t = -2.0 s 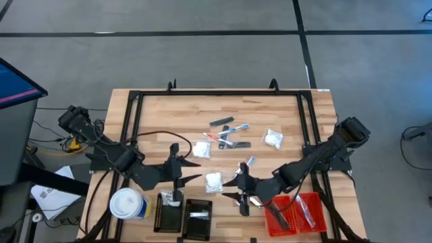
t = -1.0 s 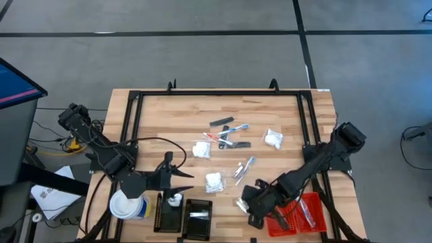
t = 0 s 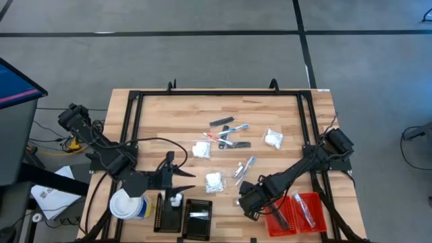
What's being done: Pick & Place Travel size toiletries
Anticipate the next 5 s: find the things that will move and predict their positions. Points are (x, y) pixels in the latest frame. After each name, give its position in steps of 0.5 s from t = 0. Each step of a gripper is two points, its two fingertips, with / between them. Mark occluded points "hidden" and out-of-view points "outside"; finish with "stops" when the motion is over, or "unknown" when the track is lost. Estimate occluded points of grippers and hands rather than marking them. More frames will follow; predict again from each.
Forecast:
robot's right gripper: (253, 203)/(254, 199) (253, 203)/(254, 199) (251, 205)/(253, 201) (251, 205)/(252, 201) (247, 209)/(248, 205) (251, 196)/(253, 193) (249, 194)/(249, 192) (251, 193)/(251, 193) (252, 188)/(251, 182) (256, 189)/(253, 178) (257, 188)/(255, 179)

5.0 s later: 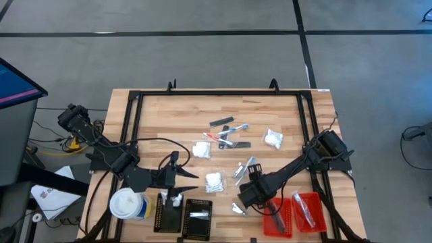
wrapped nail clipper: hidden hidden hidden (214, 192) (204, 194) (198, 196) (189, 186) (186, 175) (185, 175) (184, 175) hidden
robot's left gripper: (199, 178)/(199, 186) (199, 178)/(199, 186) (199, 178)/(199, 186) (199, 178)/(198, 186) (199, 178)/(199, 186) (184, 183)/(184, 192) (187, 169)/(188, 189) (187, 165)/(189, 186) (189, 167)/(190, 177) (185, 173)/(185, 176) (188, 182)/(188, 186)
robot's right gripper: (257, 188)/(255, 179) (256, 186)/(256, 183) (253, 186)/(252, 183) (227, 194)/(227, 190) (207, 190)/(208, 186) (202, 194)/(203, 190) (192, 183)/(193, 179) (189, 172)/(190, 169) (189, 172)/(189, 168) (190, 185)/(192, 171) (226, 195)/(228, 179)

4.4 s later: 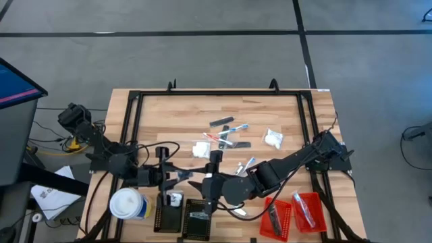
wrapped nail clipper: (184, 175) hidden hidden hidden (199, 223) (198, 224) hidden hidden (197, 225) stops
red plastic basket: (276, 219) (276, 219) (276, 219) (276, 219) (276, 219) (276, 219) (278, 220) (279, 220) (280, 220) (283, 219) (285, 218)
robot's left gripper: (188, 173)/(188, 177) (184, 176)/(184, 180) (203, 205)/(202, 208) (200, 217)/(199, 220) (197, 224)/(196, 226) (195, 225)/(194, 228) (197, 226)/(196, 228) (197, 225)/(195, 229) (197, 225)/(195, 229) (198, 224)/(196, 228) (199, 218)/(198, 223)
robot's right gripper: (189, 181)/(190, 170) (221, 197)/(222, 181) (244, 194)/(250, 180) (249, 214)/(250, 200) (254, 224)/(255, 210) (256, 224)/(256, 211) (262, 225)/(262, 212) (264, 225)/(264, 212) (262, 230)/(260, 215) (266, 238)/(265, 224) (265, 237)/(263, 222)

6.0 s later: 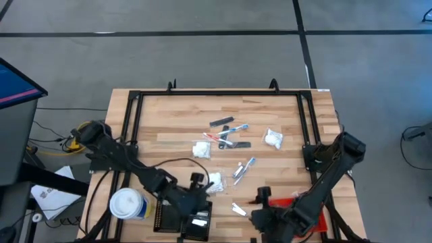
robot's left gripper: (210, 195)/(208, 205) (213, 177)/(212, 185) (202, 148)/(203, 155) (197, 126)/(200, 129) (191, 138)/(194, 141) (189, 140)/(194, 144) (196, 143)/(200, 146) (194, 142)/(198, 145) (196, 142)/(200, 145) (201, 143)/(204, 146) (202, 146)/(203, 147)
robot's right gripper: (249, 217)/(248, 203) (247, 213)/(242, 198) (254, 175)/(246, 159) (240, 169)/(233, 155) (235, 154)/(231, 142) (235, 158)/(231, 145) stops

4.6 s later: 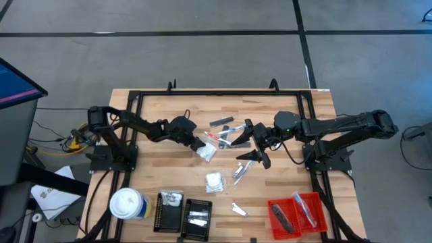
bag of white floss picks: (206, 151) (207, 153) (207, 153) (207, 153) (207, 153) (208, 153) (210, 155) (211, 157) (206, 160) (204, 165) (199, 171)
robot's left gripper: (201, 144)/(205, 147) (203, 147)/(203, 147) (203, 147)/(203, 147) (194, 153)/(195, 155) (195, 150)/(200, 155) (198, 151)/(201, 155) (201, 152)/(201, 153) (204, 155)/(204, 155) (202, 160)/(202, 160) (199, 169)/(199, 169) (189, 177)/(189, 177)
robot's right gripper: (235, 158)/(231, 145) (235, 158)/(231, 145) (235, 158)/(231, 145) (235, 157)/(231, 145) (234, 158)/(230, 145) (233, 157)/(228, 144) (233, 157)/(228, 144) (233, 157)/(228, 145) (237, 172)/(231, 158) (229, 160)/(226, 146) (219, 153)/(217, 143)

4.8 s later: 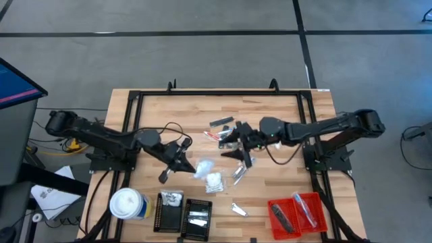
bag of white floss picks: (203, 169) (192, 174) (180, 180) (179, 181) (182, 177) (184, 177) (188, 173) (193, 167) (197, 162) (205, 167) (212, 173)
robot's left gripper: (196, 173)/(196, 173) (179, 181)/(179, 181) (171, 187)/(171, 187) (170, 187)/(170, 187) (175, 184)/(175, 184) (177, 182)/(177, 182) (183, 161)/(183, 164) (183, 150)/(184, 163) (186, 154)/(185, 170) (184, 146)/(186, 162) (191, 154)/(191, 171)
robot's right gripper: (220, 154)/(219, 143) (214, 152)/(211, 144) (205, 160)/(201, 152) (198, 175)/(192, 165) (195, 173)/(191, 164) (193, 171)/(192, 168) (195, 162)/(195, 162) (203, 166)/(203, 166) (205, 164)/(205, 164) (216, 167)/(216, 167) (219, 169)/(219, 169)

